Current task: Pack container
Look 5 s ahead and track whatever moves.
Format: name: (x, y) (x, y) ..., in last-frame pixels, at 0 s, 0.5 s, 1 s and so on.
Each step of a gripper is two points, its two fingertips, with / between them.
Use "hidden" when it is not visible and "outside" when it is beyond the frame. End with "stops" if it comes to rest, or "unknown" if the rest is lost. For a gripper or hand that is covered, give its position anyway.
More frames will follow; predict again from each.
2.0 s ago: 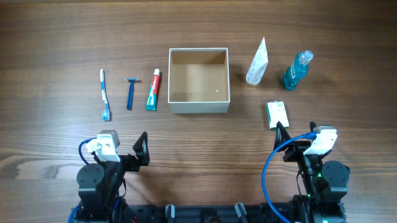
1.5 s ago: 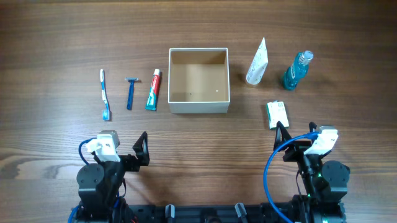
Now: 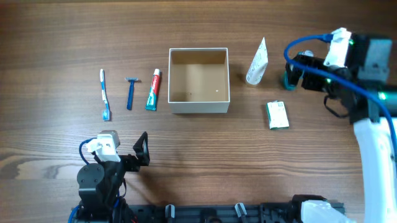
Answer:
teal mouthwash bottle: (297, 71) (297, 71) (297, 71) (297, 71) (297, 71) (296, 71) (296, 71) (298, 75) (302, 53) (264, 54) (227, 62)
robot's right gripper: (289, 65)/(322, 71) (298, 53)/(330, 61) (294, 58)/(319, 64) (293, 62)/(315, 68) (294, 63)/(312, 67) (294, 63)/(310, 67) (295, 65)/(306, 67) (298, 70)/(307, 71) (306, 45)/(319, 46) (269, 54)/(283, 52) (219, 51)/(230, 51)

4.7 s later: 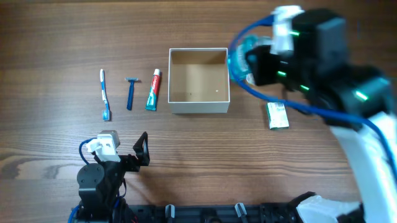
teal mouthwash bottle: (248, 57) (216, 64) (216, 67) (215, 70) stops
white lotion tube: (257, 63) (257, 63) (257, 63) (257, 63) (257, 63) (257, 63) (259, 63) (263, 63) (264, 58) (231, 58) (196, 59)
robot's right gripper: (242, 54)/(255, 53) (215, 53)/(225, 53) (212, 57)/(222, 58) (210, 57)/(227, 58) (217, 54)/(237, 55) (262, 31)/(286, 34) (262, 43)/(276, 45) (266, 50)/(267, 50) (291, 30)/(291, 30) (229, 44)/(229, 44) (195, 32)/(195, 32)

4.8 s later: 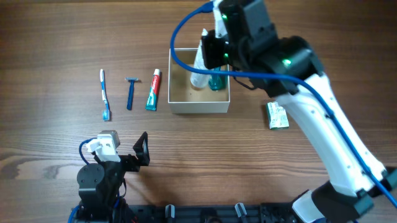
white lotion tube: (202, 61) (190, 57) (185, 53) (182, 53) stops
green and white soap box: (277, 115) (277, 115) (277, 115) (277, 115) (277, 115) (277, 115) (277, 115) (277, 115) (277, 115) (277, 117) (271, 99)
robot's right gripper: (204, 39)/(205, 39) (188, 36)/(189, 36) (185, 40)/(186, 40) (176, 38)/(191, 32) (177, 40)/(202, 30) (265, 53)/(301, 56) (266, 82)/(299, 85) (264, 112)/(293, 112) (261, 113)/(287, 115) (269, 117)/(282, 119) (269, 99)/(281, 101)

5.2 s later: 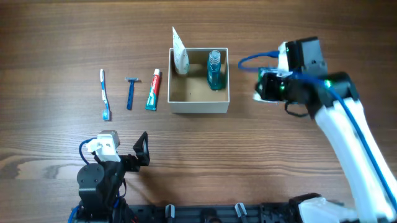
green and white soap box: (266, 85) (198, 83) hidden (194, 91) stops
robot's left gripper: (116, 133)/(145, 133) (116, 133)/(145, 133) (116, 133)/(145, 133) (116, 133)/(145, 133) (116, 133)/(145, 133) (116, 133)/(145, 133) (116, 133)/(145, 133) (116, 133)/(145, 133) (118, 132)/(145, 130) (113, 119)/(141, 109) (96, 92)/(126, 83)
robot's right gripper: (257, 84)/(270, 85) (192, 85)/(203, 76) (187, 82)/(192, 69) (189, 88)/(193, 76) (189, 90)/(193, 78) (184, 93)/(197, 66) (201, 86)/(229, 64) (263, 67)/(299, 73) (269, 65)/(304, 74) stops

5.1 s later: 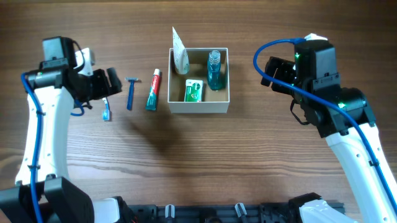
blue and white toothbrush: (104, 95) (104, 95) (104, 95) (104, 95) (100, 96) (100, 99) (126, 80) (166, 79) (211, 84) (205, 96) (203, 101)
robot's left gripper: (91, 94)/(120, 84) (76, 99)/(104, 89) (82, 93)/(108, 87) (88, 99)/(111, 95) (96, 99)/(106, 97) (101, 103)/(101, 103) (120, 68)/(121, 68) (195, 87)/(196, 87) (203, 86)/(203, 86) (194, 83)/(197, 93) (174, 85)/(194, 113)

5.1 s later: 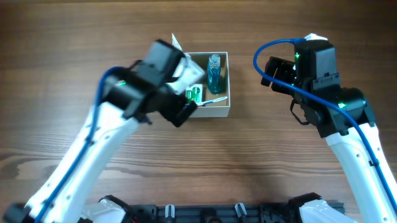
blue razor: hidden (131, 93) (131, 93) (131, 93) (132, 93) (133, 92) (165, 90) hidden (210, 95) stops
robot's left gripper: (161, 85)/(187, 109) (97, 81)/(127, 71) (115, 99)/(138, 94) (118, 92)/(135, 90) (127, 92)/(127, 92) (131, 96)/(131, 96) (193, 90)/(194, 90) (208, 86)/(208, 87) (194, 76)/(205, 106) (104, 62)/(139, 68) (116, 78)/(142, 75)

